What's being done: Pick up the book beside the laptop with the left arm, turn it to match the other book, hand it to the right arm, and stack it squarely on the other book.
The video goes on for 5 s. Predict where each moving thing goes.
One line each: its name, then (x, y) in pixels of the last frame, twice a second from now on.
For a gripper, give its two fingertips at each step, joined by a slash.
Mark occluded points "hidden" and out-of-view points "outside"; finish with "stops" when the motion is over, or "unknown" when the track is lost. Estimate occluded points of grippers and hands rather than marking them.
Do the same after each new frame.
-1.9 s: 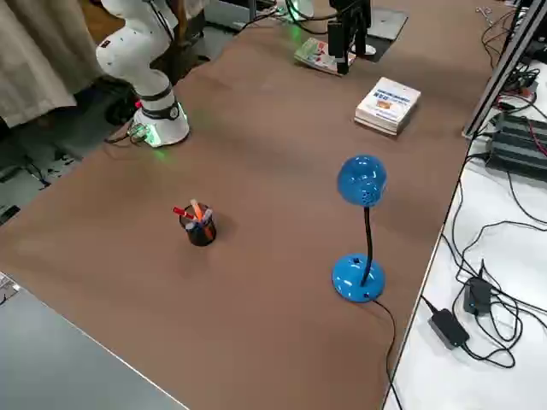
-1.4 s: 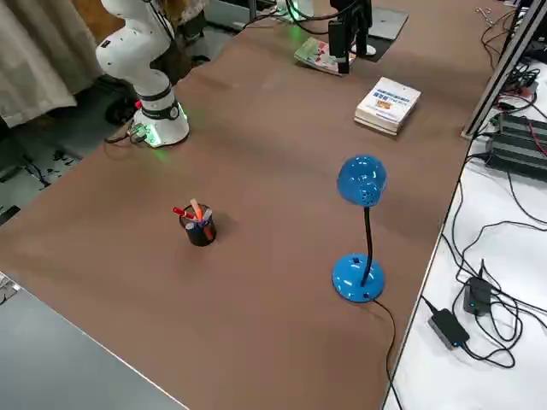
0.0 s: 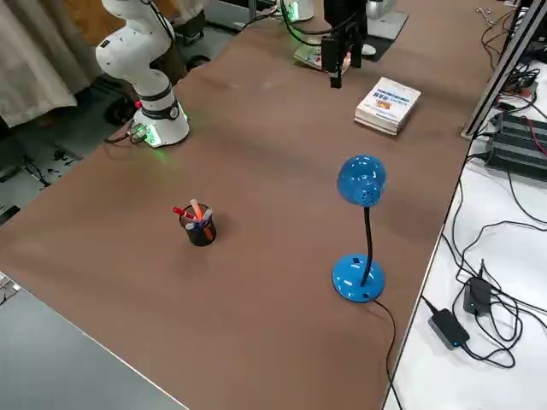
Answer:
colourful green and orange book: (325, 56) (325, 56) (325, 56) (325, 56) (325, 56) (325, 56) (325, 56) (337, 58) (350, 57) (368, 48) (384, 38)
left gripper: (336, 87)/(356, 67) (336, 87)/(356, 67) (334, 88)/(354, 68) (331, 90)/(351, 69) (328, 92)/(349, 70) (326, 92)/(348, 71) (324, 92)/(346, 72) stops
right gripper: outside outside outside (336, 36)/(341, 47) (335, 39)/(339, 49) (334, 43)/(336, 51) (335, 44)/(336, 50) (343, 43)/(344, 49) (352, 40)/(353, 46) (371, 29)/(372, 35) (388, 18)/(389, 24)

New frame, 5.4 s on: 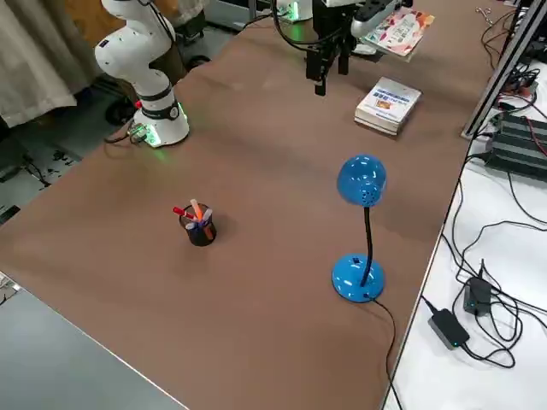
colourful green and orange book: (397, 31) (407, 37) (414, 45) (406, 58) (398, 67) (392, 72) (389, 77) (386, 78) (387, 81) (392, 84) (398, 88)
left gripper: (320, 95)/(344, 74) (323, 95)/(339, 82) (326, 95)/(336, 88) (329, 92)/(335, 88) (332, 90)/(335, 87) (335, 89)/(338, 86) (344, 88)/(346, 85) (359, 85)/(362, 82) (370, 84)/(373, 82) (374, 87)/(377, 85) (378, 90)/(381, 88)
right gripper: (402, 10)/(403, 16) (411, 17)/(413, 23) (418, 25)/(420, 31) (411, 37)/(414, 42) (405, 46)/(409, 51) (399, 52)/(403, 57) (396, 58)/(400, 63) (394, 61)/(398, 66) (394, 63)/(399, 68) (399, 65)/(403, 70) (405, 67)/(408, 72)

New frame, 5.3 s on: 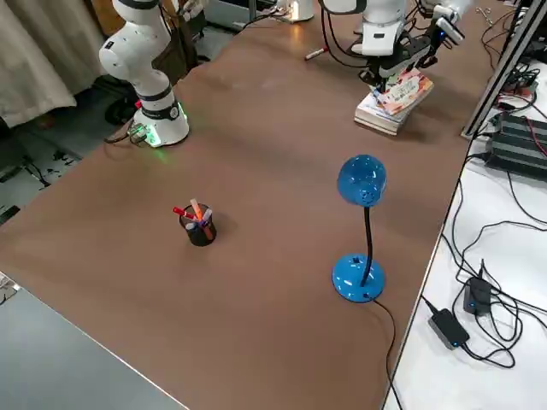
colourful green and orange book: (401, 90) (398, 92) (396, 94) (395, 96) (394, 97) (394, 97) (394, 97) (394, 97) (394, 97) (395, 100) (397, 103)
left gripper: (380, 92)/(384, 90) (380, 92)/(384, 89) (381, 89)/(384, 87) (382, 85)/(385, 83) (394, 76)/(398, 74) (397, 77)/(400, 75) (397, 80)/(401, 78) (397, 84)/(401, 82) (396, 87)/(399, 85) (397, 91)/(401, 89) (401, 95)/(405, 93)
right gripper: (408, 68)/(411, 73) (406, 68)/(415, 75) (403, 67)/(417, 76) (398, 65)/(416, 78) (407, 38)/(425, 51) outside outside outside outside outside outside

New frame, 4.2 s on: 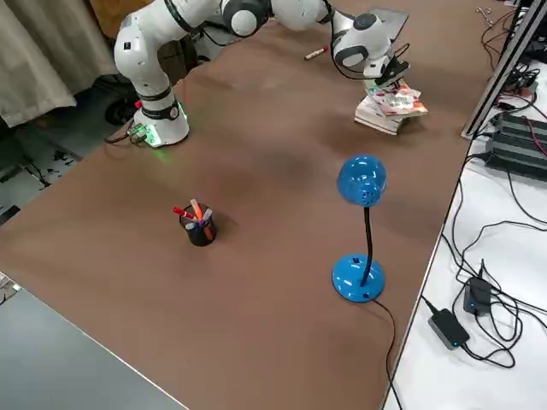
colourful green and orange book: (394, 97) (396, 101) (398, 105) (399, 107) (398, 108) (398, 108) (398, 107) (397, 107) (393, 102) stops
left gripper: (395, 88)/(398, 86) (399, 92)/(402, 91) (403, 97)/(406, 95) (407, 97)/(410, 95) (411, 92)/(415, 91) (414, 101)/(418, 99) (412, 112)/(416, 109) (403, 120)/(406, 117) (394, 115)/(397, 113) (392, 114)/(395, 112) (390, 113)/(393, 110)

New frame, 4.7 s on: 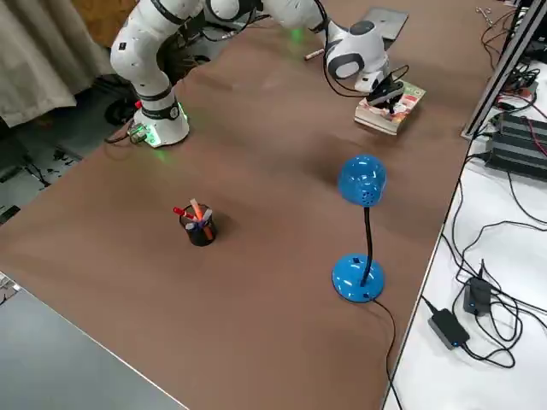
left gripper: (391, 114)/(394, 111) (390, 112)/(393, 109) (389, 110)/(392, 108) (389, 107)/(392, 105) (390, 103)/(393, 101) (395, 95)/(399, 93) (400, 86)/(404, 84) (401, 84)/(405, 83) (399, 87)/(403, 85) (397, 89)/(400, 87) (396, 90)/(399, 88)

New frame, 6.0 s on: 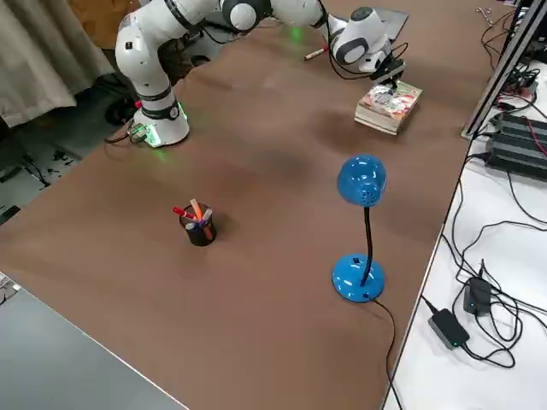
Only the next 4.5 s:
left gripper: (394, 90)/(397, 88) (394, 88)/(397, 86) (394, 87)/(397, 85) (395, 95)/(405, 89) (396, 105)/(414, 95) (397, 116)/(424, 101) (372, 113)/(398, 95) (340, 108)/(362, 85) (326, 97)/(349, 75) (311, 87)/(335, 65)

